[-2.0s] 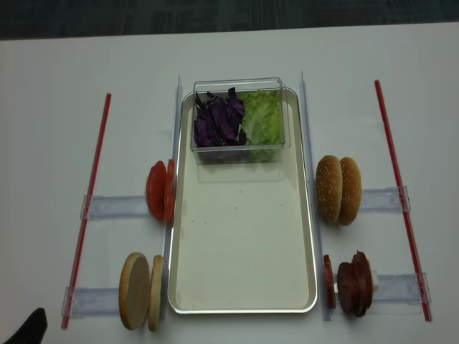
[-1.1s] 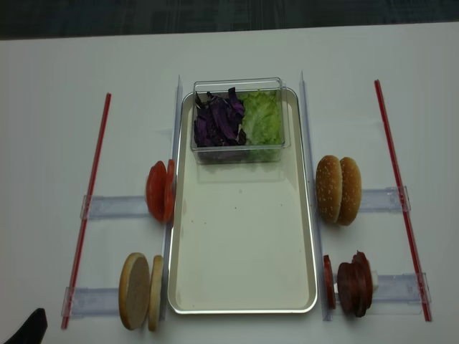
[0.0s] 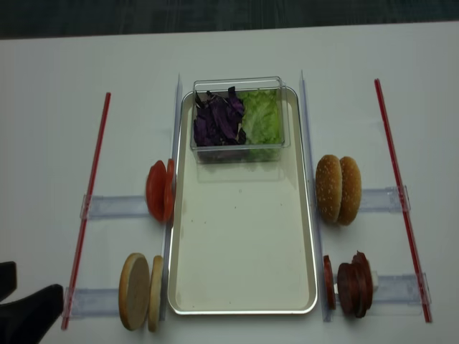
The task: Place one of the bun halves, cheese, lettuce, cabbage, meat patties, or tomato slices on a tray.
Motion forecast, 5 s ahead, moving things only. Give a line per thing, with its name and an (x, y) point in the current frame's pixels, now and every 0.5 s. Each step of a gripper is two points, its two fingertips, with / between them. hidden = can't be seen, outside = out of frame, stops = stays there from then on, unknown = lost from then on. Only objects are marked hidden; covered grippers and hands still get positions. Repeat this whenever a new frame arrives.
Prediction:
robot's left gripper: outside/(29, 298) (41, 283)/(80, 301) (94, 297)/(129, 313) (122, 293)/(162, 310) (135, 287)/(173, 295) (138, 284)/(171, 287) (137, 282)/(165, 285) (150, 276)/(177, 280) (150, 270)/(176, 273) (149, 282)/(175, 286) (154, 287)/(175, 290)

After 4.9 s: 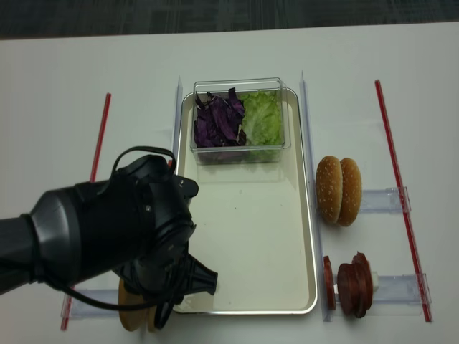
thin pale bun slice: (155, 293) (152, 294) (150, 294) (150, 292) (162, 280) (175, 267) (190, 253) (215, 234) (234, 227) (239, 234) (236, 233)
robot's left gripper: (153, 286)/(177, 290) (152, 289)/(166, 291) (152, 290)/(161, 291) (151, 289)/(159, 290) (154, 286)/(162, 287) (157, 272)/(165, 274) (191, 243)/(198, 243) (212, 210)/(219, 209) (241, 225)/(247, 223) (255, 232)/(260, 230) (249, 227)/(254, 225)

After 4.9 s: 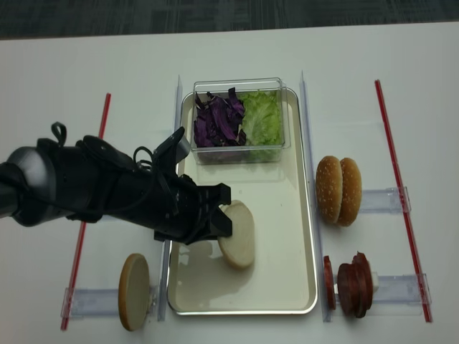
thin pale bun slice: (236, 234) (235, 225) (238, 227) (241, 236) (238, 238) stops
robot's left gripper: (251, 228)/(255, 226) (246, 216)/(250, 213) (252, 229)/(256, 226) (253, 230)/(269, 222) (249, 231)/(278, 220) (234, 239)/(265, 231) (218, 241)/(252, 236) (177, 226)/(213, 230) (121, 214)/(156, 224) (72, 194)/(109, 201) (18, 177)/(60, 182)

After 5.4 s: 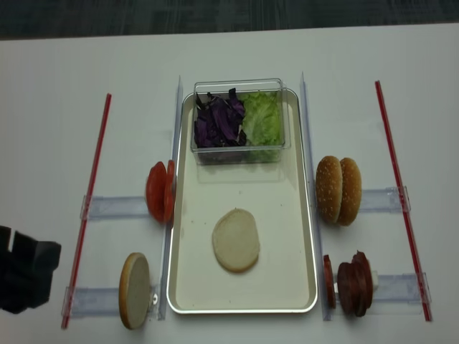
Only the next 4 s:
robot's left gripper: outside/(28, 249) outside/(13, 311) outside/(14, 326) outside/(13, 326) outside/(5, 330) stops

